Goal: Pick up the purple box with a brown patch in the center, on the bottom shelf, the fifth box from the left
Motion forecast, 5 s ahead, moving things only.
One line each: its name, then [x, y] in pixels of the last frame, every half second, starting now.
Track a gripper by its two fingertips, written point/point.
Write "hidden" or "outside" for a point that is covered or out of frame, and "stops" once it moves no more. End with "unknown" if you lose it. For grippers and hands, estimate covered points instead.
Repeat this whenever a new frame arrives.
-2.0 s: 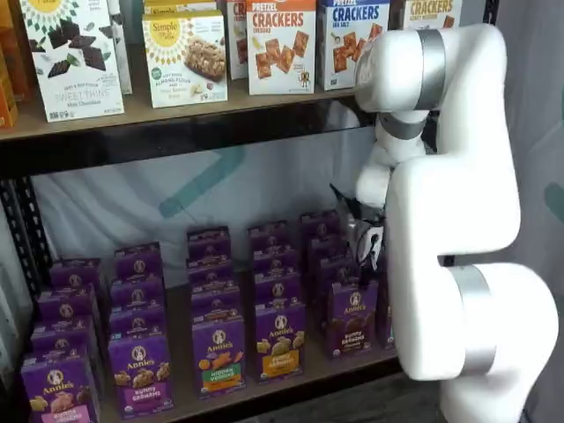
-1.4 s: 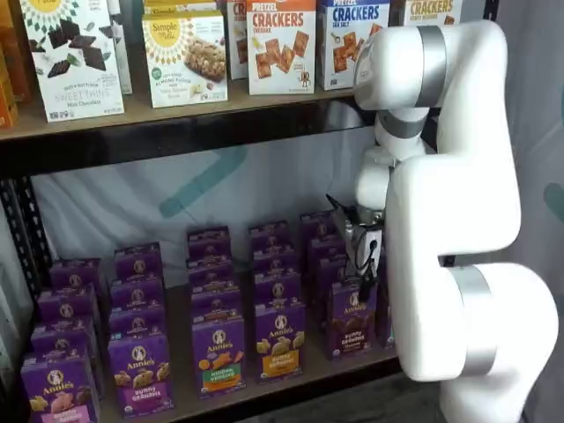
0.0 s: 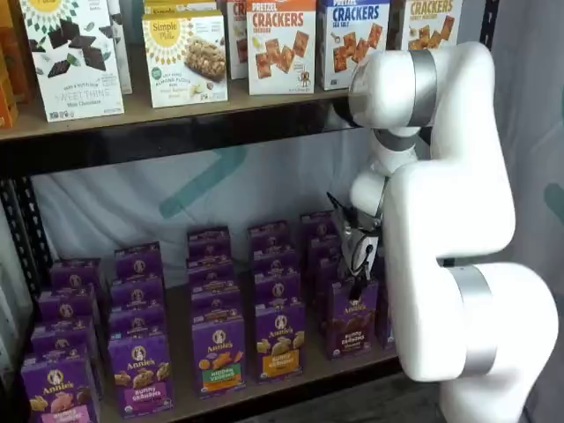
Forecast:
robot gripper: [353, 300]/[350, 285] [360, 302]/[354, 287] [360, 305]/[355, 290] [354, 305]/[351, 290] [350, 308]/[347, 292] [357, 305]/[353, 291] [362, 309]/[358, 293] [363, 309]/[359, 293] [362, 309]/[358, 295] [360, 310]/[356, 298] [355, 308]/[353, 299]

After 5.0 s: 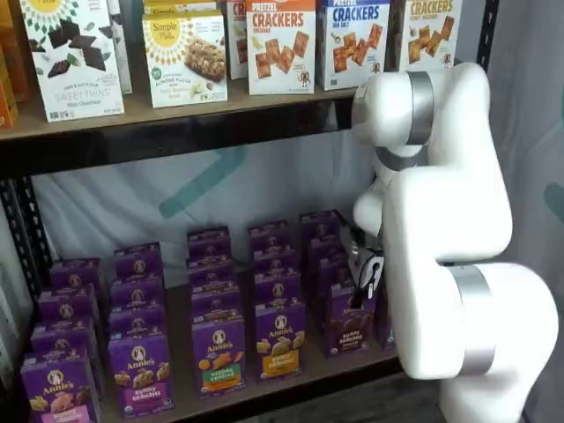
purple box with brown patch: [350, 318] [351, 318] [354, 317] [357, 318] [360, 320] [365, 324] [371, 325] [375, 323] [382, 317] [389, 312] [396, 309]
robot gripper: [355, 308]/[353, 299] [356, 308]/[354, 299] [359, 307]/[357, 298] [363, 307]/[360, 298] [365, 309]/[362, 300] [370, 311]/[368, 302] [377, 311]/[374, 302] [381, 310]/[378, 301] [390, 303]/[386, 295] [400, 296]/[396, 289] [409, 290]/[404, 282]

